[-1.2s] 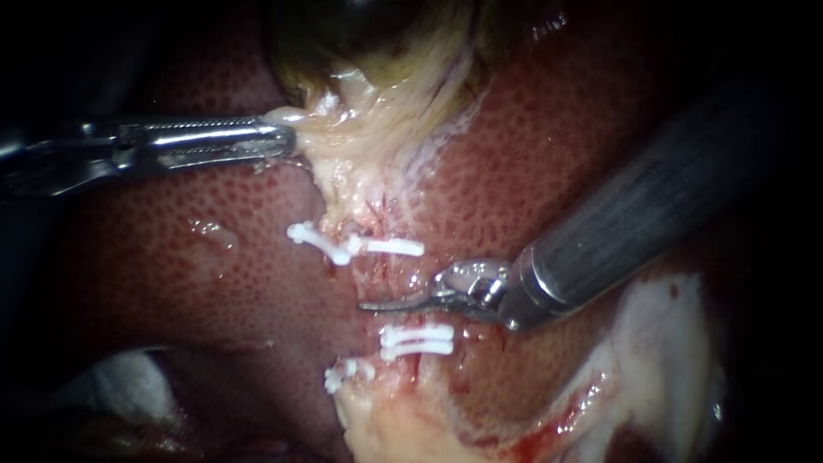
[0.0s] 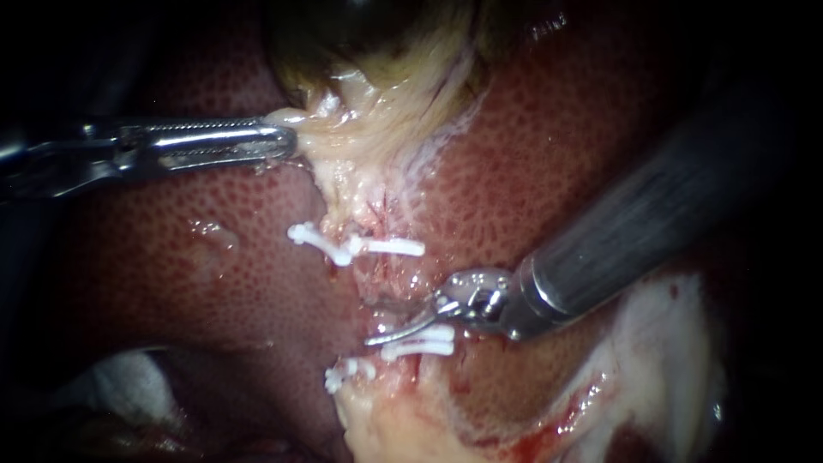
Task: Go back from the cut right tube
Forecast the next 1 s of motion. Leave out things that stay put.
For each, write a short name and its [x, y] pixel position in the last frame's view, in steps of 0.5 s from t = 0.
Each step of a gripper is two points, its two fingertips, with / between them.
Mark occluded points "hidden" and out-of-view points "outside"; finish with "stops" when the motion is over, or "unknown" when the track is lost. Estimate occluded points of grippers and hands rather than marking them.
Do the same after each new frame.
right gripper: [370, 306]/[366, 342] [422, 285]/[431, 337] [491, 240]/[502, 302]

